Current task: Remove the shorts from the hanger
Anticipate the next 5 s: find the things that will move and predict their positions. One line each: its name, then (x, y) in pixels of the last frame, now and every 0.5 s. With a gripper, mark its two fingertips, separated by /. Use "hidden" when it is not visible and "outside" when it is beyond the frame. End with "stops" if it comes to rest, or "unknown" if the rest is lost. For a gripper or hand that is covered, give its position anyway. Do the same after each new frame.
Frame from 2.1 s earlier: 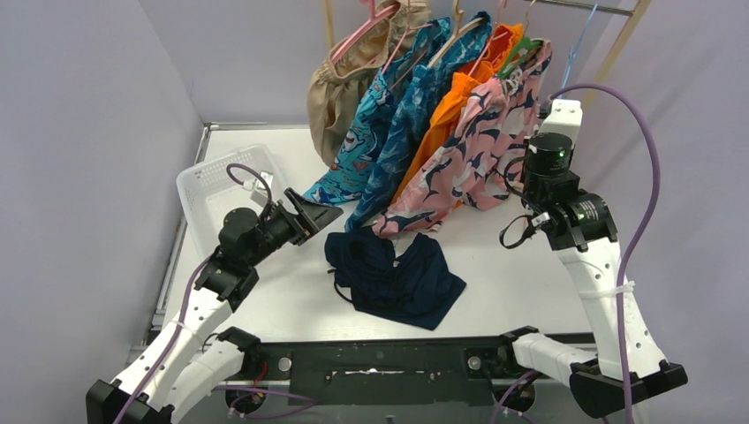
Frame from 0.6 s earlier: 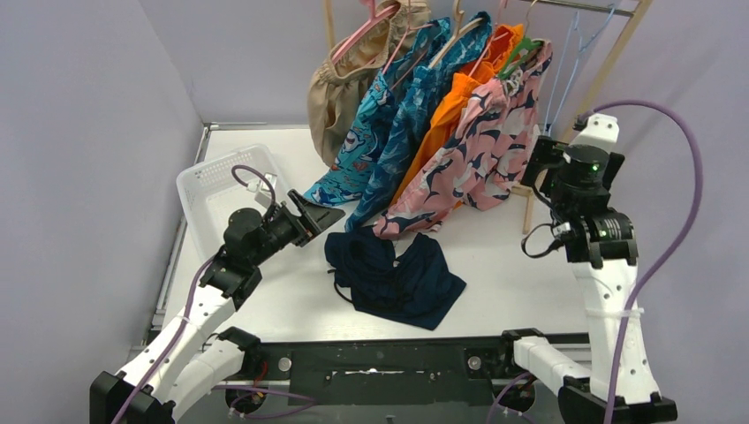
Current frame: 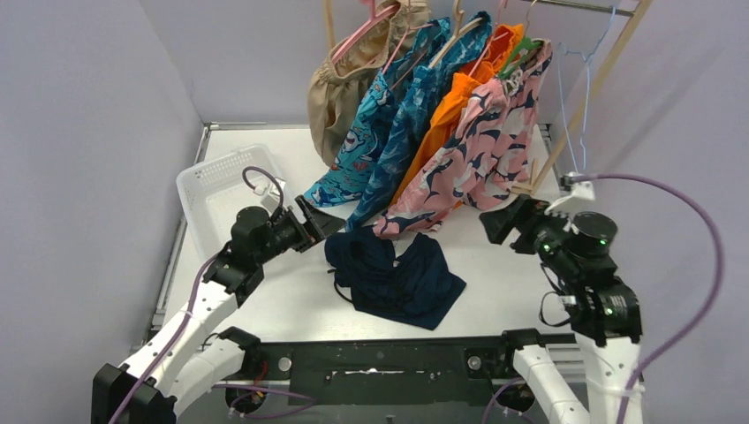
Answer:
light blue wire hanger: (578, 96) (574, 84) (569, 77) (576, 77) (571, 76) (571, 78) (570, 79) (577, 82) (577, 87) stops
navy blue shorts: (394, 278) (394, 278) (394, 278) (394, 279) (387, 289) (380, 287) (373, 284) (364, 267) (372, 291) stops
robot's left gripper: (329, 230)/(344, 222) (343, 257)/(361, 250) (347, 270)/(367, 263) (363, 273)/(384, 262) (361, 270)/(385, 263) (363, 269)/(371, 270) (356, 244)/(358, 244) (310, 195)/(312, 195) (352, 277)/(354, 278) (342, 272)/(369, 281) (350, 271)/(375, 284)
robot's right gripper: (483, 214)/(511, 219) (401, 261)/(436, 258) (427, 248)/(457, 260) (417, 271)/(422, 272) (400, 281)/(402, 281) (398, 280)/(409, 278) (417, 263)/(437, 263) (426, 256)/(448, 259) (425, 255)/(447, 259) (426, 258)/(449, 261) (425, 260)/(450, 265)

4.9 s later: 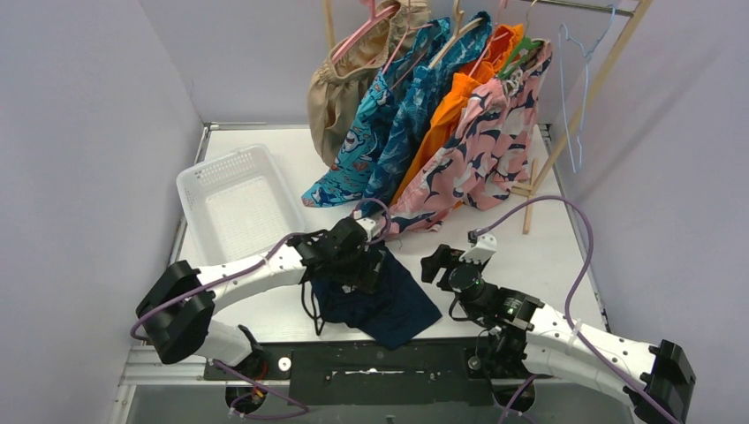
light blue wire hanger: (578, 89) (577, 89) (577, 87) (576, 86) (578, 82) (575, 80) (571, 78) stops
navy blue shorts: (374, 294) (378, 293) (355, 285) (284, 181) (227, 124) (219, 113) (211, 101) (215, 117) (222, 171) (207, 182) (218, 191)
robot's left gripper: (348, 274)/(374, 286) (354, 285)/(378, 301) (339, 268)/(347, 270) (249, 168)/(258, 167) (184, 106)/(194, 103) (173, 98)/(182, 94) (167, 67)/(176, 63) (176, 83)/(184, 79) (193, 142)/(201, 138) (175, 145)/(182, 141) (232, 176)/(238, 173)
robot's right gripper: (425, 260)/(450, 264) (427, 257)/(454, 264) (434, 258)/(461, 267) (439, 254)/(466, 264) (438, 253)/(466, 262) (440, 252)/(468, 261) (443, 251)/(471, 261) (446, 251)/(474, 261) (446, 252)/(474, 262) (443, 250)/(472, 259) (443, 244)/(472, 253)

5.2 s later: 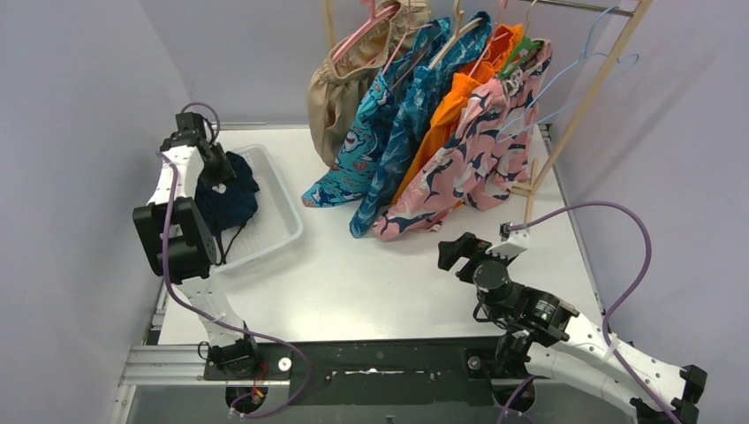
navy blue shorts: (222, 194) (237, 201) (232, 198) stops
robot's left gripper: (225, 186)/(232, 183) (230, 180)/(253, 172) (230, 145)/(256, 136) (291, 183)/(316, 179) (289, 195)/(316, 191) (291, 198)/(317, 195) (291, 200)/(317, 197) (291, 201)/(317, 197) (292, 202)/(318, 198) (288, 204)/(316, 198) (287, 206)/(314, 200)
robot's right gripper: (442, 244)/(471, 252) (439, 231)/(469, 238) (446, 209)/(477, 216) (480, 139)/(518, 156) (492, 105)/(530, 122) (481, 85)/(517, 101) (482, 80)/(514, 92) (503, 75)/(522, 83) (507, 80)/(509, 81) (520, 80)/(522, 80) (517, 82)/(519, 82)

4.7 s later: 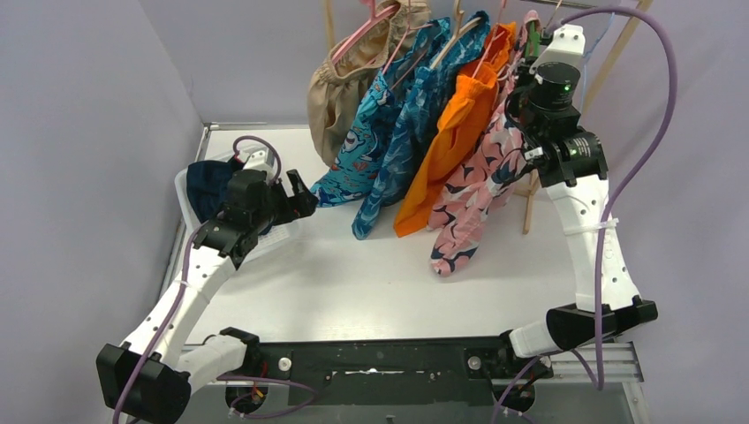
pink patterned shorts: (487, 162) (488, 157) (496, 171) (489, 224) (467, 257) (425, 268) (405, 265) (415, 254) (424, 244) (420, 254) (416, 264)
green hanger: (531, 53) (530, 47) (534, 68) (517, 138) (467, 201) (395, 221) (372, 202) (386, 196) (400, 190) (399, 198) (392, 207)
robot's left gripper: (288, 205)/(315, 199) (286, 206)/(313, 200) (286, 206)/(313, 200) (285, 207)/(312, 201) (284, 200)/(312, 195) (294, 202)/(320, 198) (276, 192)/(303, 187) (304, 200)/(325, 199) (273, 175)/(297, 174) (290, 181)/(313, 181) (329, 208)/(348, 209)
robot's right gripper: (523, 85)/(525, 86) (521, 80)/(523, 80) (526, 101)/(528, 101) (524, 169)/(526, 170) (478, 236)/(480, 236) (388, 256)/(389, 255) (396, 217)/(397, 216) (433, 213)/(434, 211) (444, 197)/(444, 195) (426, 221)/(427, 219) (419, 224)/(420, 223)

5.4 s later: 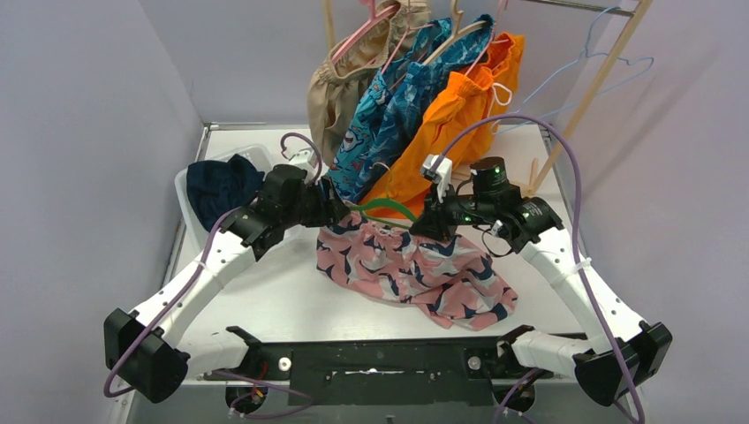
green hanger: (386, 214) (384, 225) (383, 232) (384, 233) (385, 235) (385, 233) (386, 229) (381, 222) (375, 219) (366, 219) (360, 217)
robot's left gripper: (332, 211)/(346, 210) (332, 209)/(339, 209) (326, 210)/(343, 209) (331, 219)/(343, 219) (337, 222)/(337, 222) (315, 220)/(315, 220) (320, 230)/(320, 230) (323, 229)/(336, 228) (363, 211)/(375, 204) (362, 224)/(367, 210) (356, 217)/(358, 204)
robot's right gripper: (411, 229)/(411, 228) (407, 243)/(408, 242) (410, 247)/(411, 245) (411, 247)/(412, 246) (413, 250)/(413, 249) (419, 251)/(420, 250) (424, 246)/(425, 245) (422, 234)/(423, 233) (400, 241)/(401, 240) (384, 237)/(386, 236) (388, 237)/(389, 236)

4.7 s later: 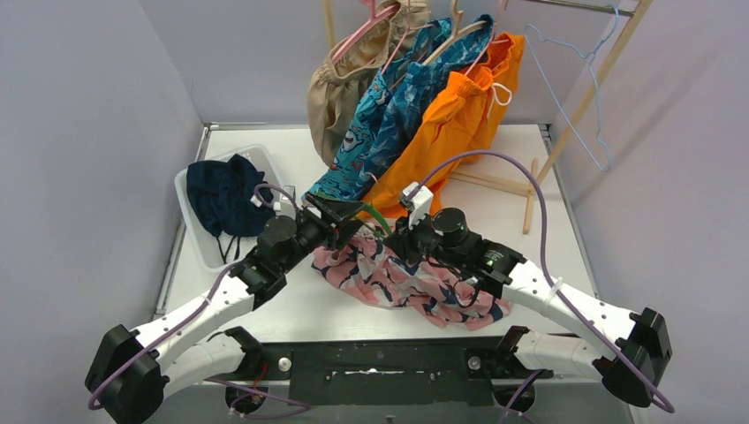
green hanger: (363, 219) (358, 216) (352, 217) (346, 221) (332, 222) (299, 210) (270, 200) (294, 208) (317, 216) (346, 232) (379, 252)
robot's left gripper: (361, 220)/(363, 205) (352, 217)/(355, 205) (356, 209)/(357, 198) (362, 211)/(362, 206) (346, 207)/(346, 203) (314, 183)/(314, 179) (276, 176)/(276, 172) (288, 180)/(288, 176) (318, 189)/(317, 184) (321, 196)/(318, 191) (342, 212)/(340, 194)
robot's right gripper: (386, 240)/(387, 239) (388, 234)/(389, 233) (384, 241)/(385, 240) (375, 247)/(376, 246) (374, 260)/(388, 244) (399, 267)/(402, 264) (425, 251)/(426, 251) (403, 255)/(421, 246) (394, 254)/(413, 238) (385, 255)/(386, 255) (421, 273)/(422, 272)

